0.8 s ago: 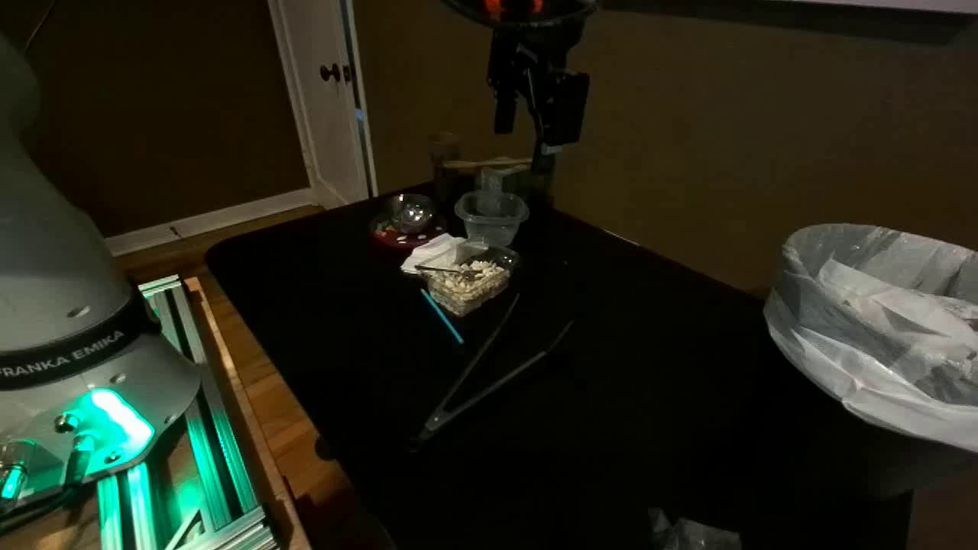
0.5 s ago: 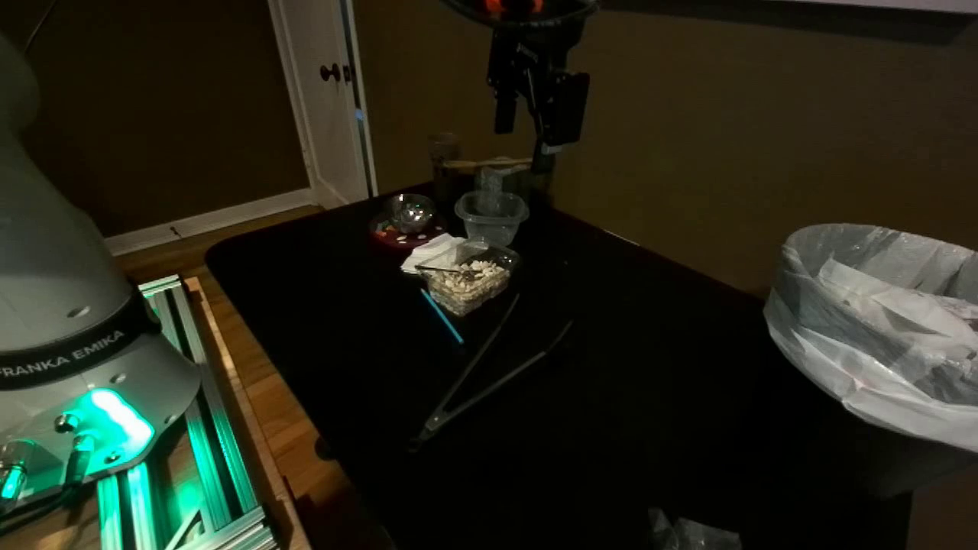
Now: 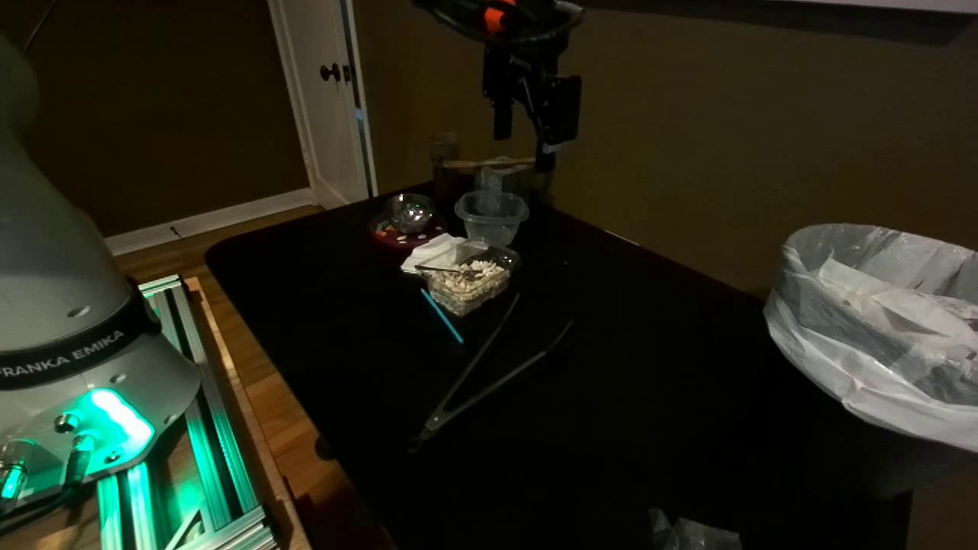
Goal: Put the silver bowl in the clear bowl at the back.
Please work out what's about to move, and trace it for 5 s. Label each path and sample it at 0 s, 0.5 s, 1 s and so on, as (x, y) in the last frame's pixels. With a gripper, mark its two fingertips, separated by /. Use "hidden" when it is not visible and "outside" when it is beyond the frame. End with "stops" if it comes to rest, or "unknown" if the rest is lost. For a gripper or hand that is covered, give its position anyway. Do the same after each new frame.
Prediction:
silver bowl: (411, 212) (411, 212) (411, 212) (411, 212) (411, 212) (411, 212) (411, 212) (411, 212) (411, 212) (410, 209) (410, 191)
gripper: (543, 171)/(504, 142) (464, 215)/(425, 193) (362, 188)/(324, 159) (359, 183)/(320, 155) (367, 182)/(342, 156) (363, 210)/(344, 188) (373, 210)/(362, 187) (397, 231)/(400, 205) (385, 227)/(395, 209) (387, 217)/(389, 213) (393, 202)/(393, 202)

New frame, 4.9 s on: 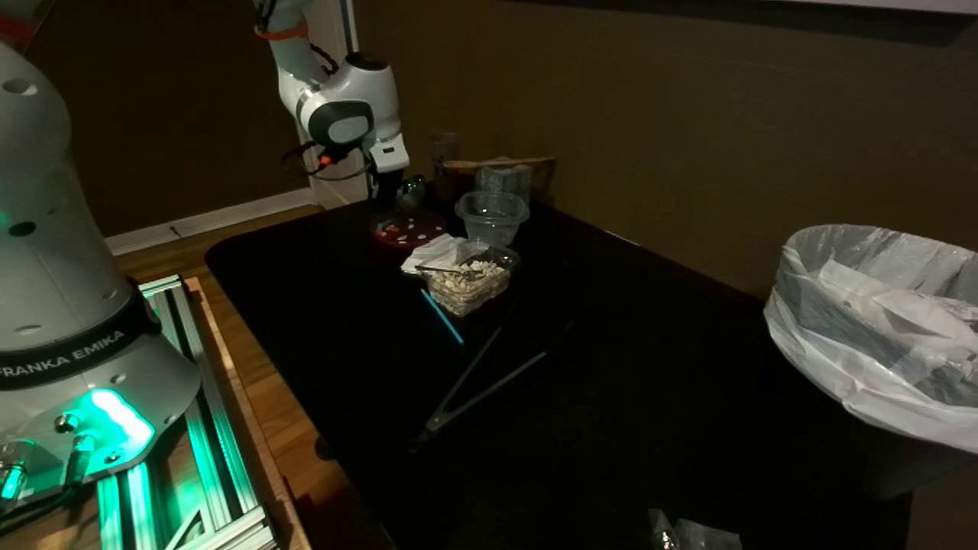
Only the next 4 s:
silver bowl: (406, 194) (434, 174) (450, 166) (453, 172) (474, 164) (493, 163) (496, 183) (489, 203) (492, 212)
gripper: (392, 206)/(392, 205) (411, 183)/(411, 182) (432, 173)/(433, 172) (432, 183)/(433, 182) (462, 161)/(463, 161) (469, 163)/(469, 162) (475, 191)/(476, 190) (461, 201)/(463, 200) (473, 195)/(489, 184)

